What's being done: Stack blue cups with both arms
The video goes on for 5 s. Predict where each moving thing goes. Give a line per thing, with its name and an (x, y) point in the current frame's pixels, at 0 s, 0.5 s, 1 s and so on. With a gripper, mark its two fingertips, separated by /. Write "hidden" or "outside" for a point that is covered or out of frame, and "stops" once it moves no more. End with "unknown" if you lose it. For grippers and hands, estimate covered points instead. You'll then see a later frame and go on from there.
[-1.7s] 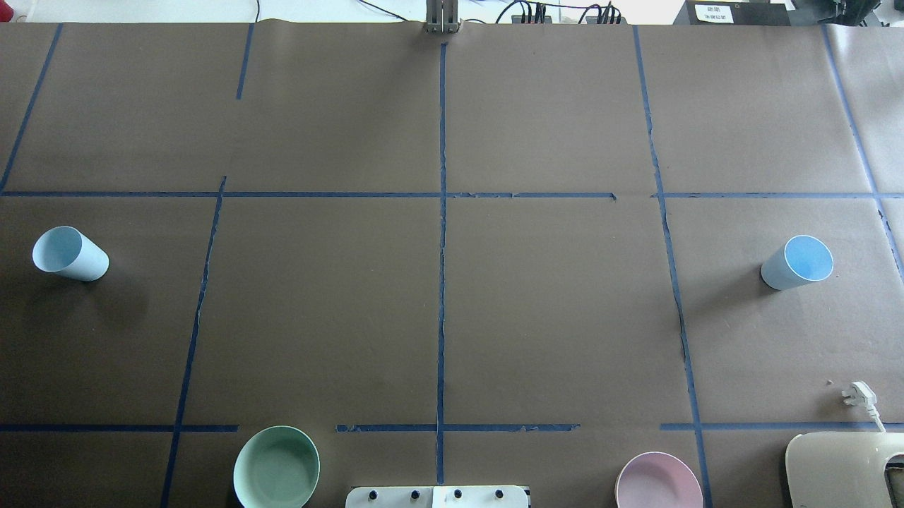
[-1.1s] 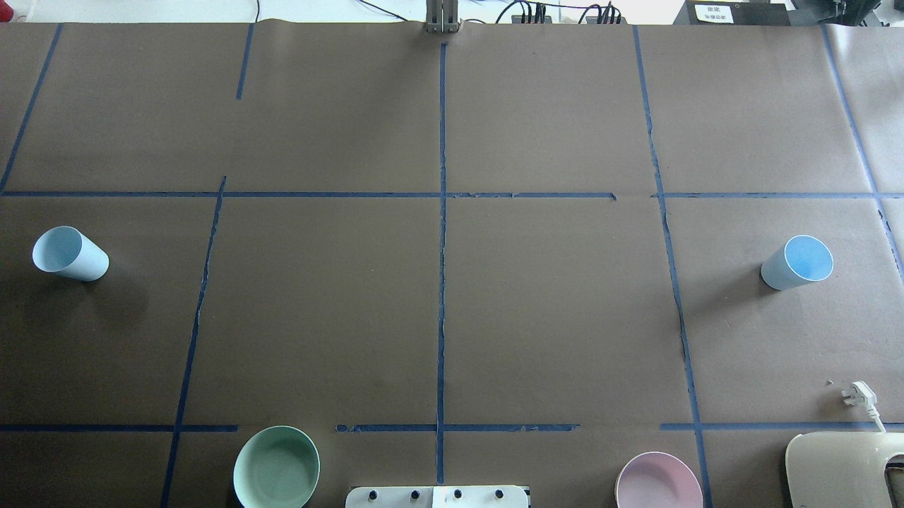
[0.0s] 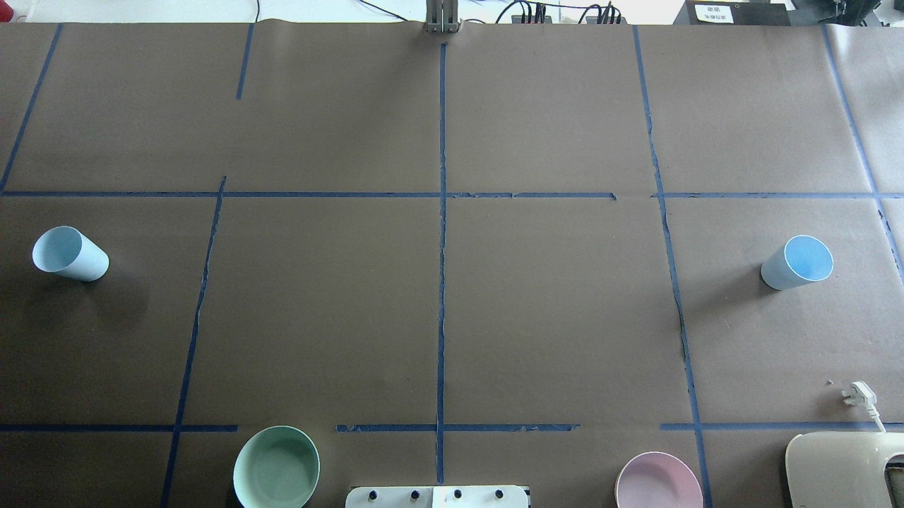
pale blue cup: (71, 254) (71, 254) (71, 254) (73, 252) (87, 245) (101, 237) (221, 245) (344, 254) (415, 260) (423, 264) (431, 268)
robot's left gripper: outside outside/(3, 223) (9, 246)/(60, 243) (17, 259)/(67, 256) (48, 262)/(60, 262) (83, 245)/(85, 244) (240, 224)/(242, 224) (384, 264)/(386, 263) (426, 272)/(427, 272) (421, 276)/(423, 276) (410, 279)/(433, 275)

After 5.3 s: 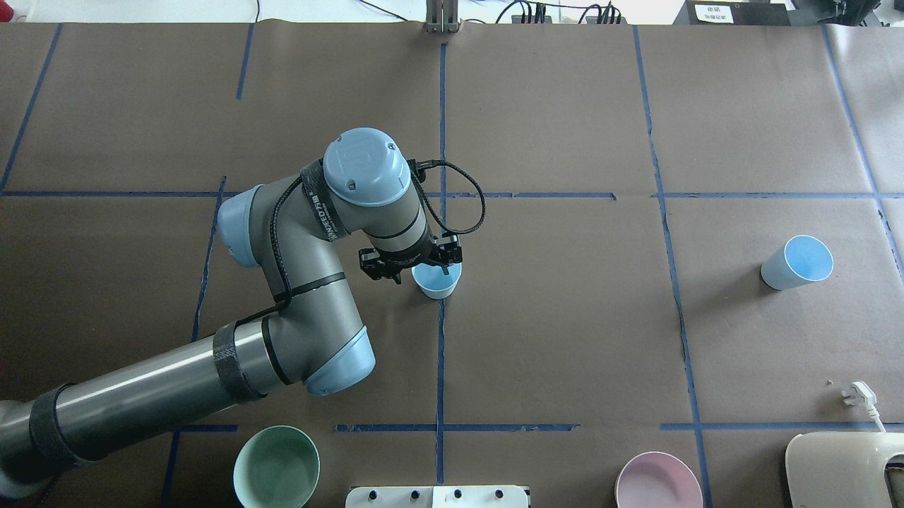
blue cup: (798, 262) (798, 262) (798, 262) (798, 262) (798, 262) (798, 262) (797, 262) (789, 254) (763, 228) (665, 163) (540, 188)
robot's left gripper: (398, 276)/(445, 267) (354, 262)/(413, 249) (271, 255)/(338, 244) (223, 258)/(292, 248) (193, 260)/(264, 251) (190, 261)/(260, 252) (185, 264)/(256, 254) (182, 265)/(253, 256) (129, 268)/(202, 265) (30, 250)/(104, 259) outside/(29, 237)
robot's right gripper: outside outside outside (860, 225)/(903, 231) (808, 253)/(854, 257) (797, 267)/(844, 270) (794, 266)/(829, 269) (799, 261)/(800, 261) (778, 233)/(780, 233) (678, 172)/(680, 172) (516, 218)/(518, 218)

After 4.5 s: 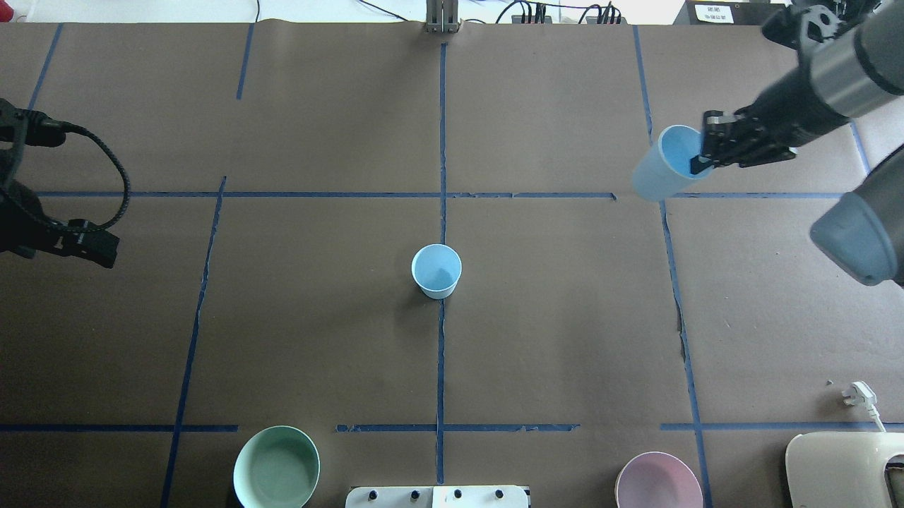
blue cup: (672, 162) (548, 184) (450, 235) (429, 256) (433, 266) stops
robot's left gripper: (36, 251)/(110, 260) outside/(32, 238) outside outside outside outside outside outside outside outside outside
robot's right gripper: (687, 173)/(689, 174) (523, 215)/(525, 215) (453, 248)/(455, 249) (449, 253)/(451, 253) (437, 252)/(466, 256) (422, 244)/(483, 252) (514, 203)/(576, 206) (692, 172)/(750, 161) (850, 182)/(903, 169) outside outside

